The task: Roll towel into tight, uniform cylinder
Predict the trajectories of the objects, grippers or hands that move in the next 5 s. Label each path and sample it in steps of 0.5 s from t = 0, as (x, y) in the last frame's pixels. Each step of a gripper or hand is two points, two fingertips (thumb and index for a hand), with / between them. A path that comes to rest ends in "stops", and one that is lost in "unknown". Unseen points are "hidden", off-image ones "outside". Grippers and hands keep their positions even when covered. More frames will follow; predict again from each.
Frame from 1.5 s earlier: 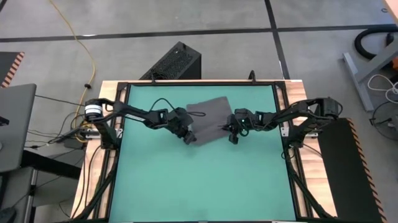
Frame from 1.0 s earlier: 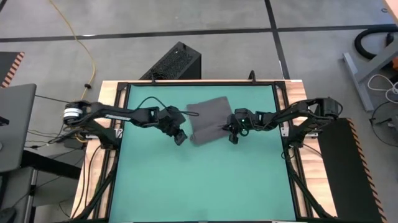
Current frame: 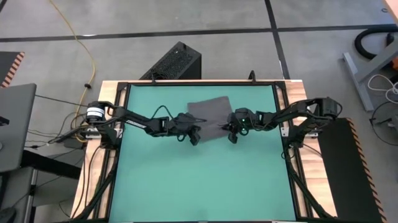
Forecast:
gray towel: (211, 119) (211, 118) (212, 118) (216, 117) (219, 117) (218, 117) (218, 118) (217, 119) (220, 121) (218, 140) (216, 155)
robot's left gripper: (201, 128)/(201, 128) (205, 124)/(205, 124) (201, 129)/(201, 129) (200, 126)/(200, 126) (201, 127)/(201, 127) (202, 124)/(203, 127) (202, 130)/(203, 138) (200, 130)/(201, 138) (202, 130)/(203, 138) (200, 149)/(200, 150) (197, 177)/(197, 177)
robot's right gripper: (225, 129)/(225, 128) (223, 129)/(224, 127) (224, 130)/(226, 125) (232, 131)/(233, 124) (233, 133)/(233, 125) (232, 131)/(232, 126) (231, 133)/(231, 130) (231, 134)/(231, 131) (230, 139)/(230, 137) (232, 155)/(232, 152) (235, 175)/(235, 172)

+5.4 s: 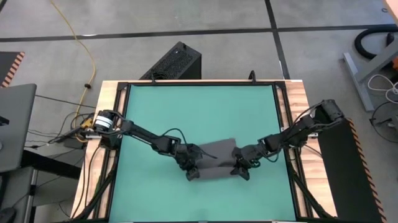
gray towel: (215, 159) (215, 159) (215, 159) (215, 159) (215, 159) (219, 157) (220, 157) (220, 157) (221, 157) stops
robot's left gripper: (195, 177)/(196, 179) (182, 170)/(183, 174) (212, 166)/(212, 169) (215, 170)/(215, 170) (213, 167)/(213, 167) (212, 169)/(212, 169) (213, 169)/(213, 169) (215, 168)/(215, 168) (214, 168)/(214, 168) (209, 172)/(207, 180) (205, 169)/(204, 178)
robot's right gripper: (234, 174)/(234, 172) (233, 171)/(234, 169) (232, 169)/(233, 167) (232, 169)/(233, 166) (231, 169)/(232, 165) (241, 159)/(242, 153) (241, 165)/(237, 156) (240, 172)/(236, 163) (238, 168)/(237, 163) (240, 170)/(239, 168) (238, 169)/(238, 167)

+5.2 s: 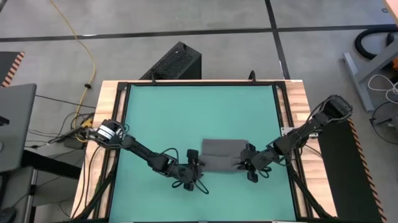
gray towel: (224, 156) (227, 163) (230, 170) (231, 173) (228, 169) (228, 168) (228, 169) (228, 169) (230, 166) (231, 161) (227, 155)
robot's left gripper: (205, 165)/(204, 174) (202, 157)/(202, 164) (204, 175)/(204, 175) (205, 181)/(205, 181) (205, 172)/(206, 173) (209, 160)/(209, 163) (222, 165)/(222, 166) (225, 173)/(225, 173) (224, 164)/(224, 164) (222, 159)/(222, 159) (219, 154)/(219, 154)
robot's right gripper: (238, 169)/(238, 167) (239, 173)/(239, 171) (245, 181)/(245, 179) (248, 179)/(248, 177) (247, 171)/(248, 170) (247, 171)/(248, 170) (247, 171)/(247, 170) (245, 170)/(246, 169) (245, 171)/(247, 168) (244, 164)/(247, 157) (240, 167)/(242, 156)

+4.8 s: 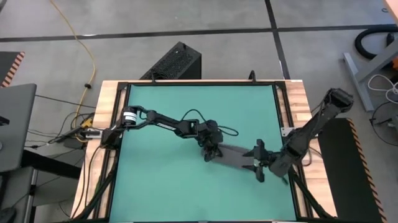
gray towel: (229, 157) (225, 153) (225, 153) (226, 152) (225, 149) (225, 147) (225, 146) (221, 145) (209, 146) (178, 151) (148, 155)
robot's left gripper: (221, 155)/(221, 155) (217, 155)/(217, 155) (217, 152)/(217, 152) (216, 145)/(216, 145) (225, 141)/(225, 143) (228, 135)/(229, 142) (227, 141)/(227, 147) (218, 146)/(219, 147) (207, 140)/(207, 140) (175, 150)/(175, 150) (147, 148)/(147, 148)
robot's right gripper: (242, 167)/(243, 156) (239, 163)/(241, 153) (241, 164)/(243, 154) (242, 162)/(243, 152) (240, 155)/(240, 145) (239, 154)/(239, 144) (238, 154)/(238, 143) (241, 148)/(241, 138) (249, 146)/(250, 135) (241, 151)/(241, 141) (234, 152)/(234, 142)

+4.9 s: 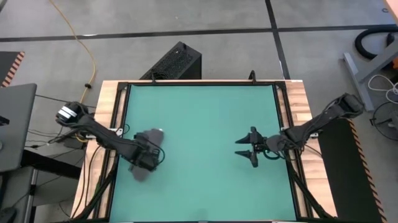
gray towel: (147, 155) (149, 157) (150, 170) stops
human hand: outside outside outside outside outside outside outside outside (82, 214)/(81, 205) (91, 207)/(89, 199) outside
robot's left gripper: (145, 149)/(145, 149) (148, 153)/(148, 153) (148, 166)/(149, 166) (141, 160)/(147, 161) (147, 149)/(153, 151) (164, 146)/(165, 149) (158, 147)/(158, 147) (174, 131)/(174, 131) (168, 124)/(168, 124) (160, 122)/(160, 122) (160, 124)/(160, 124)
robot's right gripper: (235, 152)/(236, 142) (230, 152)/(231, 142) (224, 159)/(224, 149) (225, 161)/(223, 150) (224, 158)/(222, 148) (220, 149)/(220, 139) (218, 141)/(217, 131) (215, 135)/(213, 124) (233, 119)/(233, 119) (247, 117)/(247, 117) (248, 125)/(248, 125)

